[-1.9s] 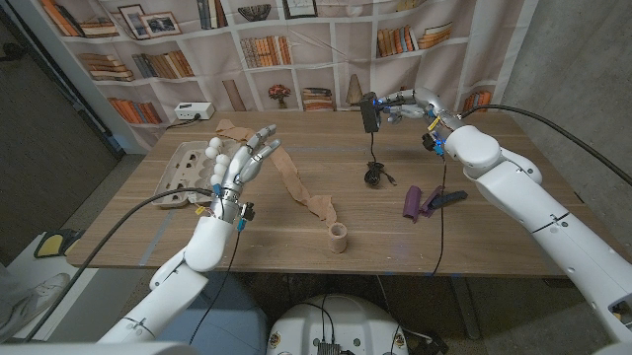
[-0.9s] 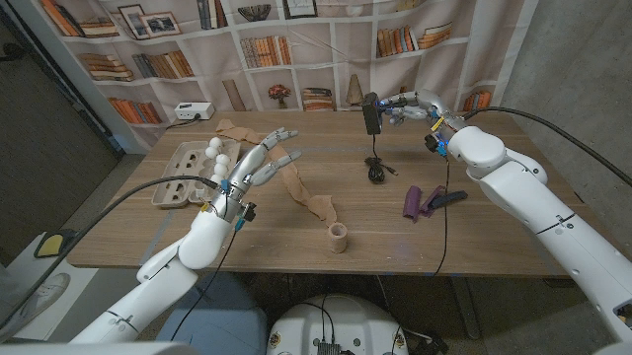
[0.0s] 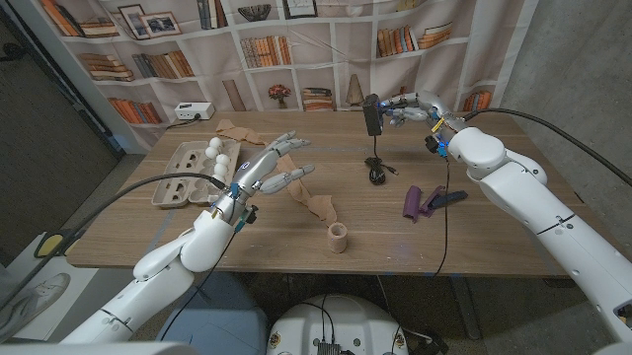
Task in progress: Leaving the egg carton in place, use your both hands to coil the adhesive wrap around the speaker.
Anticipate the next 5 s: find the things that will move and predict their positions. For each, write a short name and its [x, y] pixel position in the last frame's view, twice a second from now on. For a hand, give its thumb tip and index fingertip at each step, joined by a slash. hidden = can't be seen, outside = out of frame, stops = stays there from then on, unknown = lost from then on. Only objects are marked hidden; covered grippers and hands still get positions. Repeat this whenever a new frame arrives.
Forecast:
left robot hand: [315, 168]/[311, 142] [321, 172]/[318, 145] [328, 177]/[325, 147] [334, 181]/[332, 150] [338, 188]/[338, 155] [342, 195]/[344, 160] [347, 201]/[350, 165] [351, 210]/[356, 171] [355, 219]/[363, 178] [357, 226]/[368, 185] [357, 233]/[371, 192]

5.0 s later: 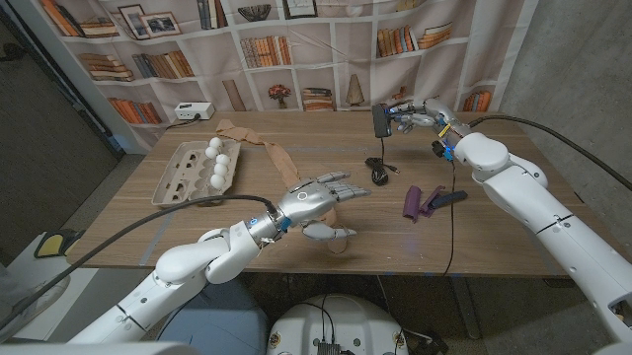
left robot hand: [357, 233]/[371, 192] [355, 236]/[368, 200] [354, 239]/[365, 206] [352, 242]/[363, 211] [348, 244]/[359, 216] [345, 245]/[358, 220] [341, 242]/[357, 223] [342, 244]/[357, 225] [343, 246]/[357, 227] stops

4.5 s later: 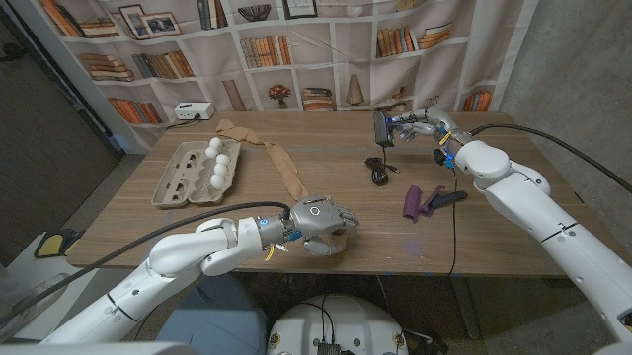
left robot hand: [343, 247]/[357, 230] [342, 248]/[357, 232] [342, 249]/[358, 233] [341, 251]/[358, 235] [338, 251]/[358, 237] [335, 251]/[357, 238] [332, 251]/[355, 239] [332, 249]/[352, 239] [333, 249]/[348, 243] [332, 244]/[345, 241] [329, 235]/[343, 232]

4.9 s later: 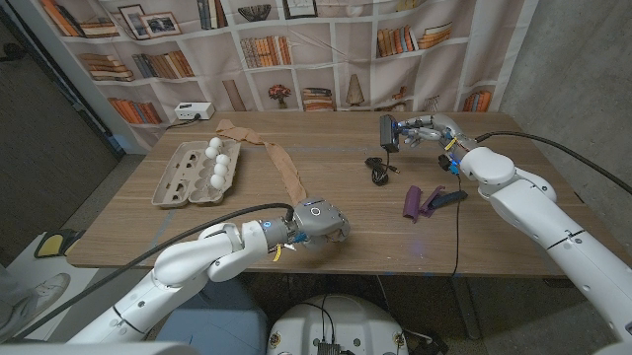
tan adhesive wrap: [293, 181] [292, 177] [291, 174] [290, 170] [289, 166] [286, 161] [282, 155] [280, 148] [278, 143] [278, 139] [279, 137]
black wired speaker: [389, 133] [388, 133] [388, 132] [387, 132] [388, 134] [387, 136] [383, 139] [378, 141] [370, 143] [361, 144] [354, 146]
left robot hand: [330, 239]/[344, 236] [327, 222]/[339, 219] [325, 206]/[334, 201] [322, 189]/[329, 184] [315, 179]/[322, 172] [307, 165]/[314, 157] [297, 150]/[305, 141] [290, 136]/[297, 126] [289, 122]/[294, 112] [291, 110]/[294, 101] [293, 106]/[297, 96]
right robot hand: [399, 131]/[394, 126] [398, 131]/[393, 126] [398, 130]/[393, 126] [397, 130]/[392, 125] [398, 132]/[393, 127] [397, 135]/[392, 130] [393, 138]/[388, 133] [389, 139]/[384, 134] [382, 140]/[376, 135] [373, 142]/[367, 137] [366, 144]/[360, 139]

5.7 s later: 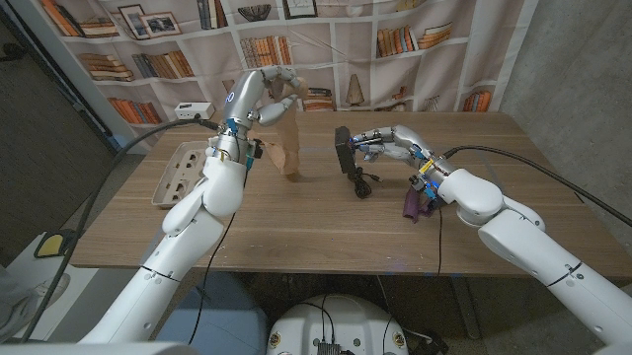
tan adhesive wrap: [281, 133] [283, 131] [286, 129] [291, 130] [296, 130] [301, 129] [304, 129] [305, 128] [305, 128] [305, 126] [308, 122]
black wired speaker: [345, 150] [336, 156] [326, 163] [321, 163] [315, 163] [309, 163] [307, 162] [305, 159] [303, 155] [301, 150] [307, 145]
left robot hand: [296, 96]/[300, 86] [299, 92]/[303, 81] [304, 89]/[309, 76] [314, 90]/[319, 77] [325, 91]/[330, 79] [334, 91]/[339, 79] [338, 91]/[344, 79] [340, 92]/[346, 81] [340, 94]/[347, 83] [343, 95]/[348, 83] [349, 94]/[353, 82]
right robot hand: [357, 148]/[351, 143] [349, 153]/[342, 148] [339, 159]/[332, 154] [334, 159]/[327, 154] [329, 160]/[321, 155] [323, 159]/[316, 154] [321, 158]/[314, 153] [319, 155]/[312, 150] [317, 151]/[309, 146] [316, 147]/[308, 142] [321, 143]/[314, 137]

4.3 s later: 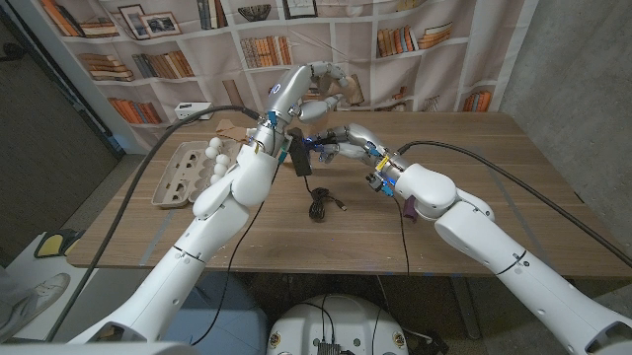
tan adhesive wrap: [304, 127] [307, 123] [310, 119] [314, 115] [321, 112] [328, 111] [336, 111] [344, 111] [348, 114] stops
black wired speaker: [299, 152] [305, 147] [310, 141] [316, 135] [323, 128] [327, 121] [332, 110] [339, 96] [347, 84] [354, 76] [357, 73]
left robot hand: [341, 96]/[347, 84] [347, 95]/[352, 83] [353, 94]/[356, 82] [360, 94]/[363, 81] [367, 99]/[371, 85] [372, 106]/[376, 92] [378, 117]/[379, 103] [379, 132]/[379, 117] [373, 147]/[374, 133] [367, 158]/[369, 146] [362, 165]/[365, 154]
right robot hand: [314, 148]/[306, 143] [319, 144]/[312, 139] [325, 140]/[317, 135] [330, 136]/[323, 130] [335, 129]/[329, 123] [340, 121]/[333, 114] [345, 109]/[340, 101] [353, 97]/[348, 87] [362, 87]/[357, 77] [369, 81]/[365, 71] [371, 79]/[367, 68]

